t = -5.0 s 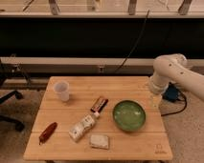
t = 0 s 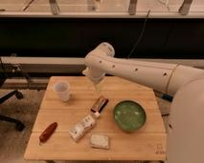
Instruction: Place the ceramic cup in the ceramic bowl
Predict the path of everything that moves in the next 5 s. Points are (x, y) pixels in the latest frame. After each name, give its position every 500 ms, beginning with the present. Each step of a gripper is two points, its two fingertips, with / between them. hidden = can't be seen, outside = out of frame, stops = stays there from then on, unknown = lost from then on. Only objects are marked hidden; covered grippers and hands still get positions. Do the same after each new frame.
robot's right gripper: (97, 94)/(83, 78) (92, 94)/(78, 78) (90, 94)/(75, 79) (87, 94)/(72, 79) (85, 94)/(69, 80) (84, 95)/(68, 81) (83, 95)/(67, 81) (82, 95)/(66, 81) (81, 94)/(65, 81) (79, 98)/(63, 86) (76, 100)/(60, 90)

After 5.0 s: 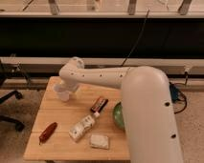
white cup: (62, 91) (68, 92) (75, 92) (81, 93) (87, 94) (93, 94) (99, 95) (105, 95) (112, 96) (118, 97) (124, 97)
robot's right gripper: (76, 100)/(60, 90) (76, 102)/(60, 93) (72, 100)/(65, 97) (68, 101)/(67, 101) (75, 98)/(74, 98) (85, 97)/(84, 96) (97, 97)/(96, 96) (111, 100)/(110, 99) (119, 103)/(118, 102) (123, 105)/(122, 104) (126, 107)/(125, 106)

